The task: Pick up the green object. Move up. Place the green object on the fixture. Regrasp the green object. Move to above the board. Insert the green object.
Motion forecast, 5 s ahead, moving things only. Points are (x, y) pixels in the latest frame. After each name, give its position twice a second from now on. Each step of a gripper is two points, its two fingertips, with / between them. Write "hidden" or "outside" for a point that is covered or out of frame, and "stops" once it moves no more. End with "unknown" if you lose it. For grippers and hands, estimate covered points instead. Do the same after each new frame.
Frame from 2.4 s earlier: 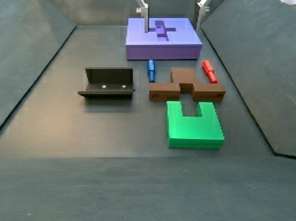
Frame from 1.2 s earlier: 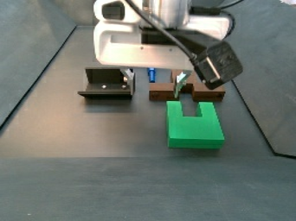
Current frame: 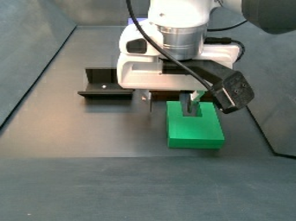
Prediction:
green U-shaped block: (195, 126) (192, 127) (195, 126) (194, 127) (194, 123) (195, 105) (171, 91) (150, 80) (134, 70) (129, 58) (122, 62)
gripper: (150, 108)/(186, 110) (161, 110)/(177, 111) (164, 110)/(180, 111) (162, 110)/(179, 111) (161, 107)/(177, 108) (162, 91)/(180, 92) (143, 70)/(161, 73) (126, 57)/(144, 61) (111, 47)/(129, 51) (104, 37)/(121, 38) (95, 45)/(112, 46)

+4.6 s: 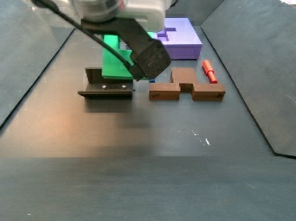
green U-shaped block: (128, 56) (120, 64) (113, 72) (108, 74) stops
gripper: (102, 37)/(119, 38) (93, 45)/(110, 47) (90, 55)/(105, 56) (85, 57)/(100, 58) (64, 42)/(101, 45) (47, 21)/(86, 25) (44, 21)/(83, 24) (51, 19)/(89, 20) (63, 14)/(101, 13) (76, 15)/(114, 14) (71, 26)/(109, 25)

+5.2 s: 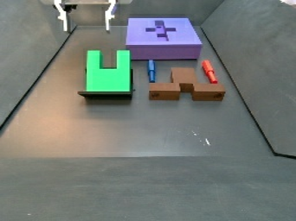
green U-shaped block: (108, 72) (108, 72) (108, 72) (108, 72) (109, 72) (109, 72) (108, 70) (108, 70) (111, 70) (104, 31) hidden
gripper: (68, 31)/(105, 31) (68, 40)/(104, 40) (69, 49)/(104, 49) (75, 62)/(109, 61) (77, 66)/(111, 65) (76, 66)/(110, 65) (86, 65)/(101, 65) (85, 65)/(100, 65) (88, 66)/(103, 65) (80, 34)/(97, 34) outside

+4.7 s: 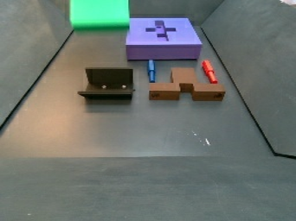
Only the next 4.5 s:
green U-shaped block: (99, 6) hidden hidden hidden hidden hidden (158, 0) (160, 6) (162, 12) (162, 15)
gripper: outside outside outside outside outside outside outside outside (143, 1)/(155, 2) (144, 6)/(155, 7)

